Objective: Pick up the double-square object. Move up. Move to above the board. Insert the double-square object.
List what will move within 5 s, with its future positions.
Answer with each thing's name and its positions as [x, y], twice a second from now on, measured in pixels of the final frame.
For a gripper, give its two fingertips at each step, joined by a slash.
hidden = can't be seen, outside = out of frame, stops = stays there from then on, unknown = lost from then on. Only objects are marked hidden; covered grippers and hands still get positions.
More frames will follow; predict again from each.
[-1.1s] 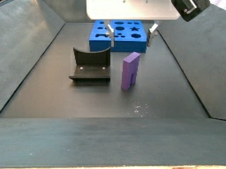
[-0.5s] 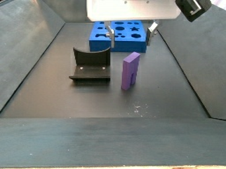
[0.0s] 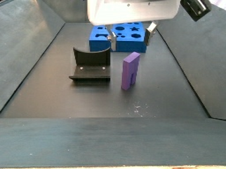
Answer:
purple double-square peg: [130, 70] [130, 70] [130, 70] [131, 69] [132, 68] [131, 68] [129, 59] [122, 40] [115, 17] [110, 4] hidden
gripper: [116, 49]/[144, 45] [117, 57]/[141, 50] [118, 64]/[137, 54] [128, 74]/[134, 68] [129, 74]/[135, 68] [128, 73]/[134, 67] [126, 65]/[132, 60] [117, 43]/[125, 38] [109, 17]/[118, 13] outside outside

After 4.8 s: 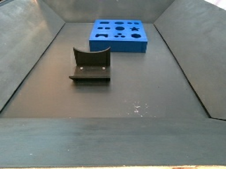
purple double-square peg: hidden hidden hidden hidden hidden hidden hidden [106, 1] [103, 6] [104, 13] [105, 17]
gripper: outside outside outside outside outside outside outside outside [97, 5]/[106, 7] [99, 14]/[107, 15] [100, 20]/[109, 21]

